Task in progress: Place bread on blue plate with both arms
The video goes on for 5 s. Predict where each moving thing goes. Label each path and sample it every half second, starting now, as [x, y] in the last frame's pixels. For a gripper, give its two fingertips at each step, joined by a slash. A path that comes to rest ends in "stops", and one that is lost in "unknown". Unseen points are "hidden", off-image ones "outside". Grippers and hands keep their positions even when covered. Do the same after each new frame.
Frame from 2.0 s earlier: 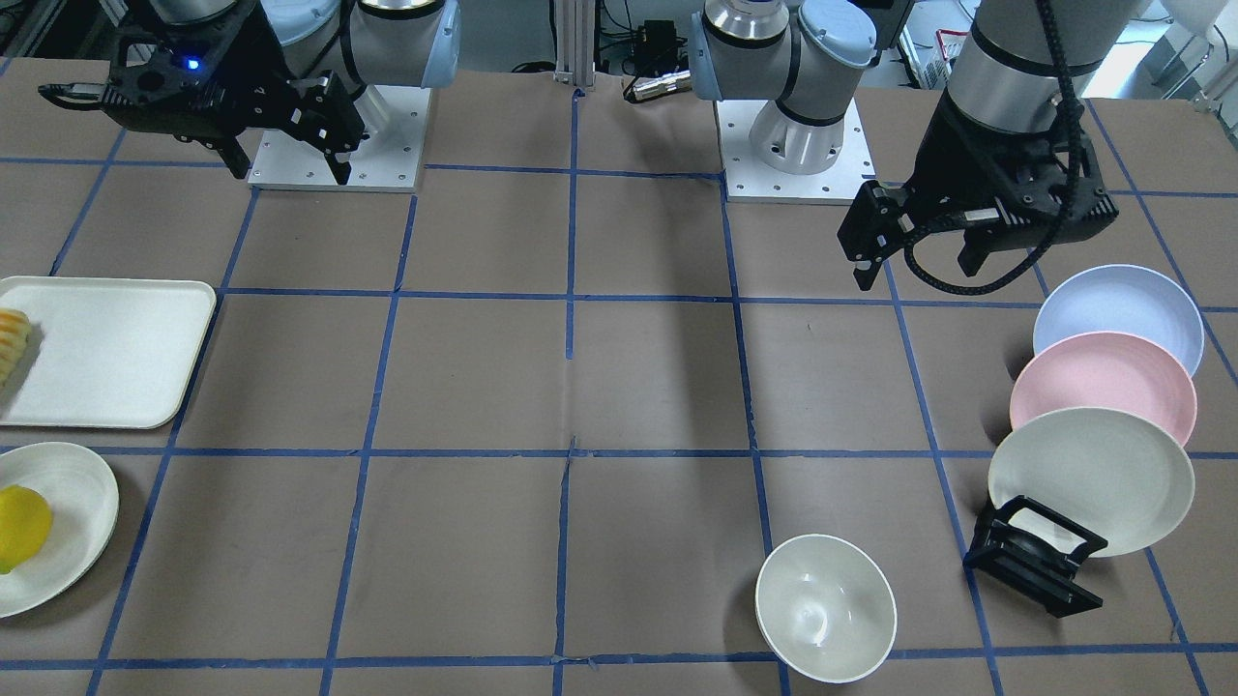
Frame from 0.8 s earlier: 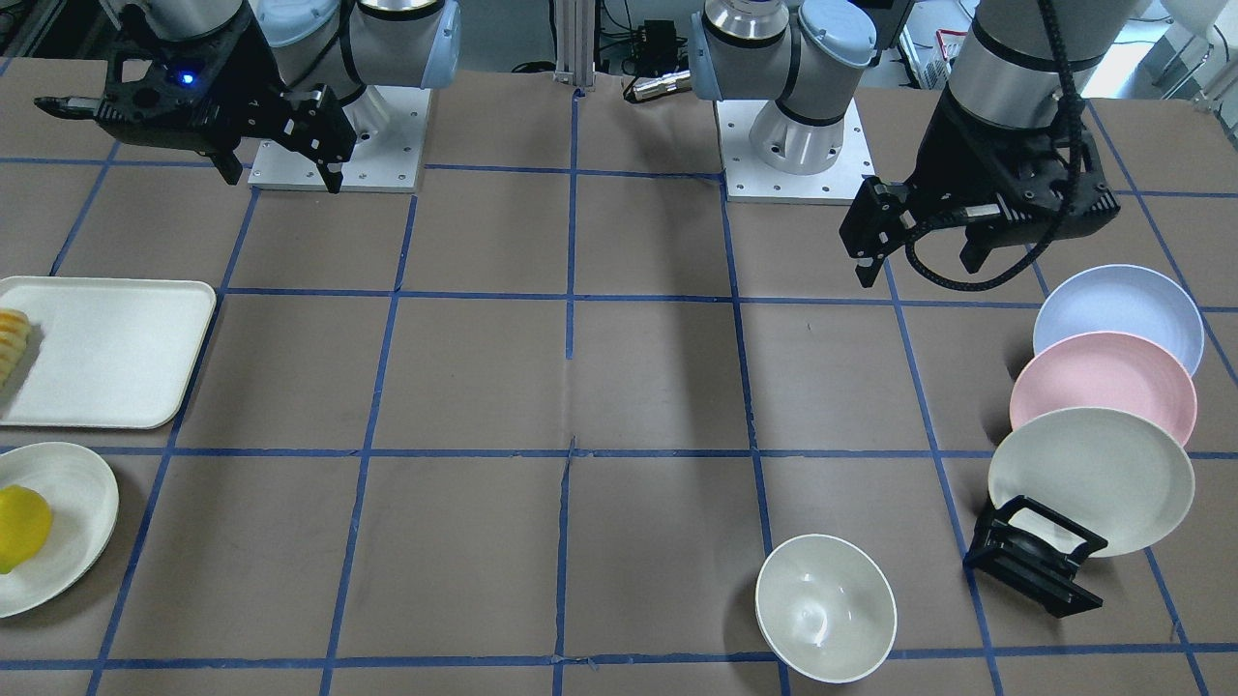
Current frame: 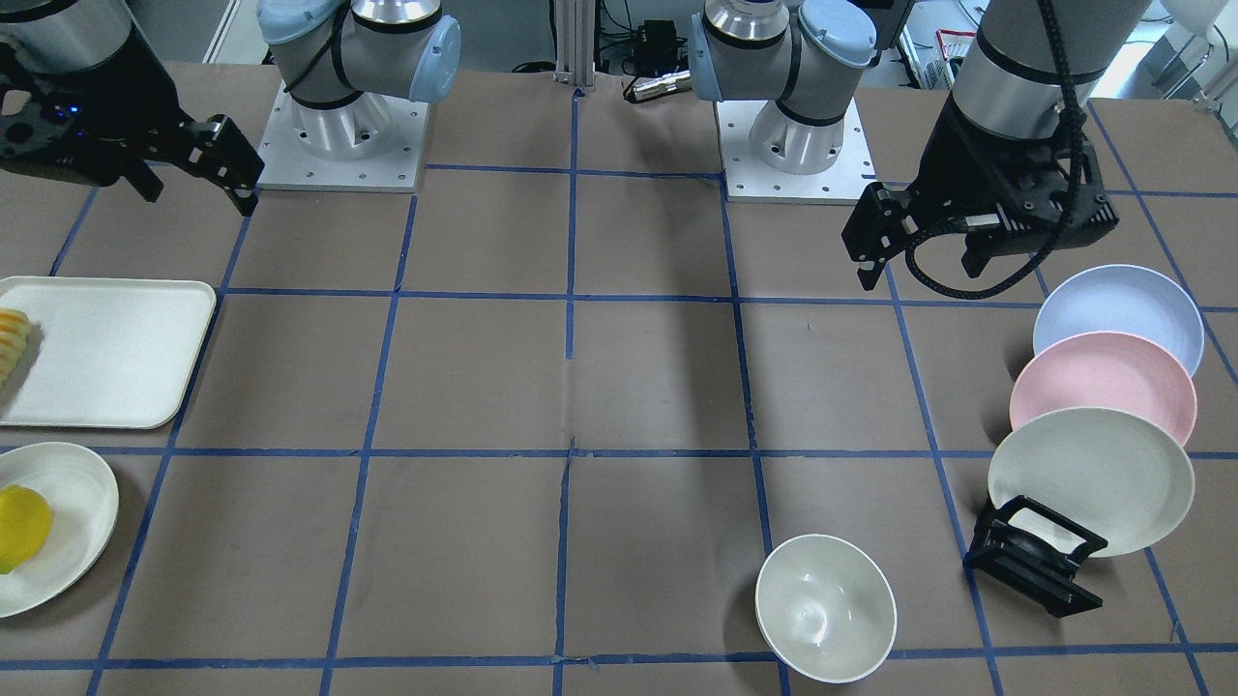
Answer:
blue plate: [1118, 323] [1118, 323] [1118, 323] [1118, 323] [1118, 323] [1118, 323] [1118, 323] [1122, 323] [1153, 318] [1193, 263] [1191, 235]
ridged golden bread: [4, 346] [4, 346] [4, 346] [4, 346] [4, 346] [4, 346] [4, 346] [6, 344] hidden hidden [61, 344]
robot's left gripper: [963, 272]/[869, 283] [1051, 254]/[960, 265] [1210, 216]/[1142, 250] [1225, 231]/[1180, 265] [1200, 265]/[1168, 297] [1187, 291]/[1160, 318] [1165, 307]/[1154, 317] [1166, 310]/[1166, 310] [1199, 294]/[1199, 294] outside outside
robot's right gripper: [243, 212]/[153, 199] [122, 236]/[39, 218] [1, 291]/outside outside outside outside outside outside outside outside [56, 357]/[45, 355]

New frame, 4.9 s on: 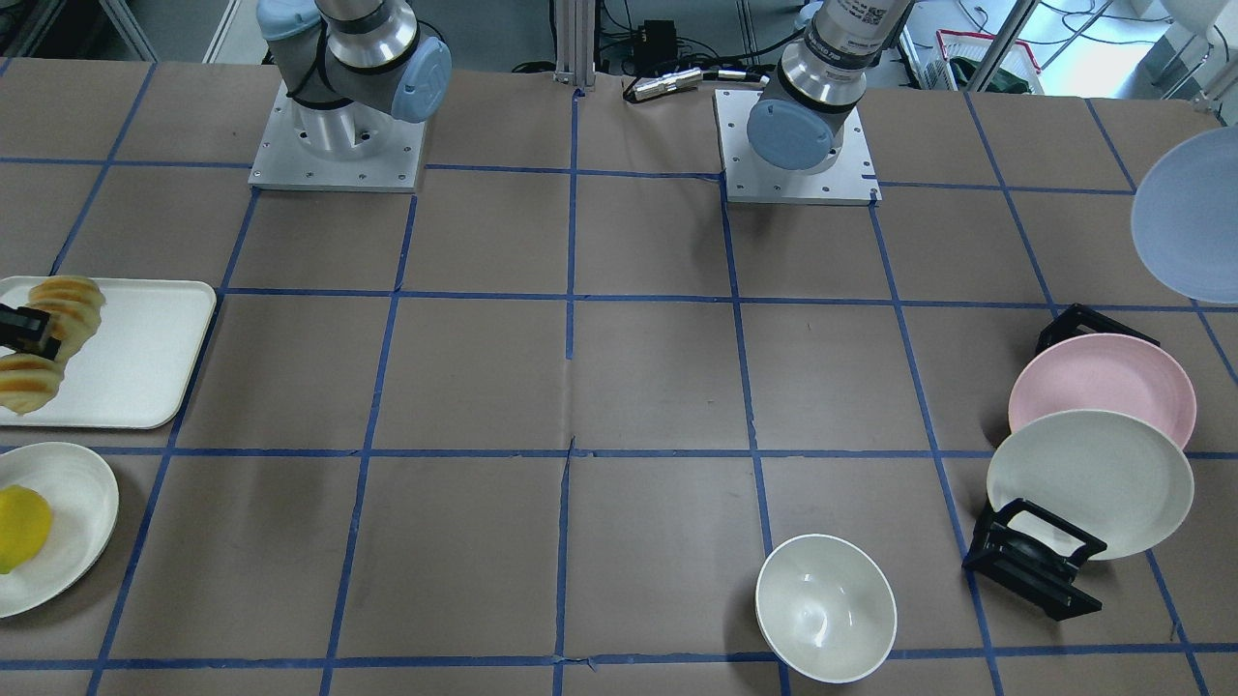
blue plate: [1225, 215] [1071, 311] [890, 407] [748, 459] [666, 463] [585, 468] [559, 470] stops
ridged golden bread: [46, 344] [113, 341] [173, 335] [212, 329] [234, 327] [256, 324] [318, 349] [411, 396] [513, 451] [558, 472] [566, 474]
robot's left gripper: outside [1178, 286]/[1178, 286] [965, 434]/[965, 434] [786, 484]/[786, 484] [667, 491]/[667, 491] [628, 476]/[628, 476] [672, 483]/[629, 485] [773, 419]/[695, 431] [853, 319]/[766, 333] [868, 287]/[779, 300] [870, 267]/[782, 280]
robot's right gripper: [34, 358]/[24, 356] [117, 354]/[107, 352] [172, 346]/[162, 345] [213, 342]/[202, 340] [229, 340]/[219, 339] [245, 335]/[235, 334] [313, 349]/[302, 348] [409, 412]/[398, 411] [522, 470]/[512, 468] [564, 465]/[555, 464] [567, 467]/[555, 466]

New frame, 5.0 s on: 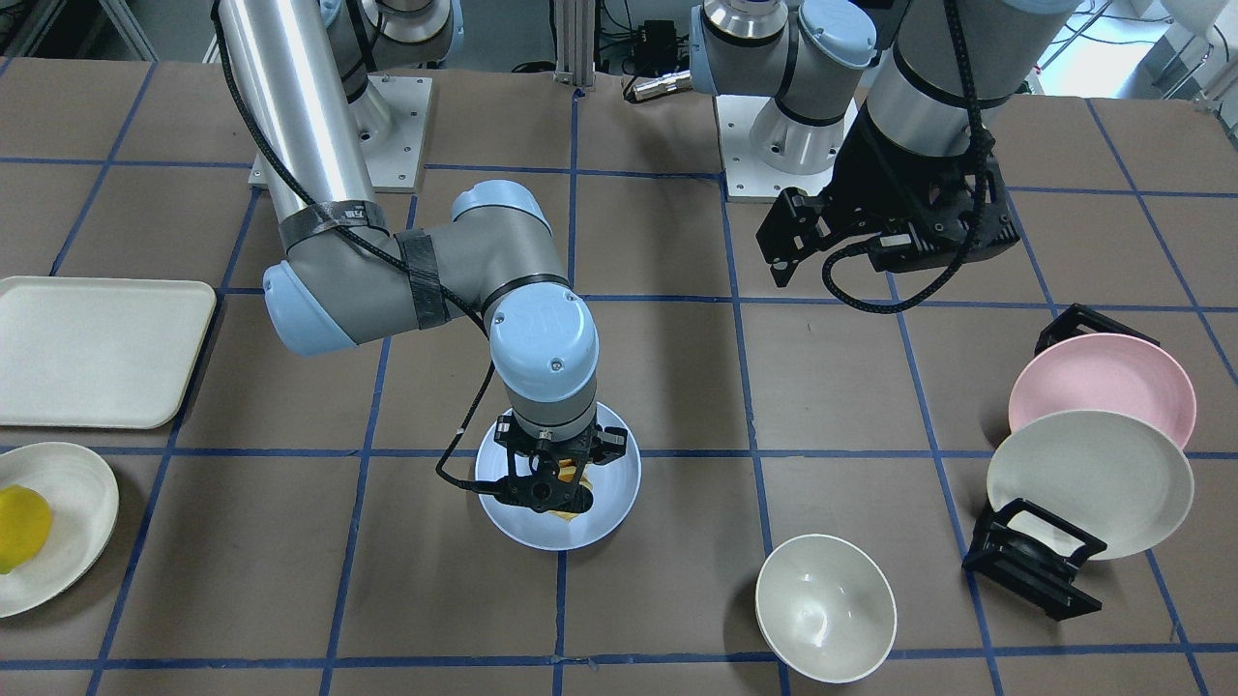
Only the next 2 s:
ridged golden bread: [567, 474] [591, 475] stops
robot's right gripper: [569, 467]/[553, 465] [578, 472]/[502, 462] [475, 461]/[392, 444] [324, 320]/[227, 301] [313, 246]/[214, 228]

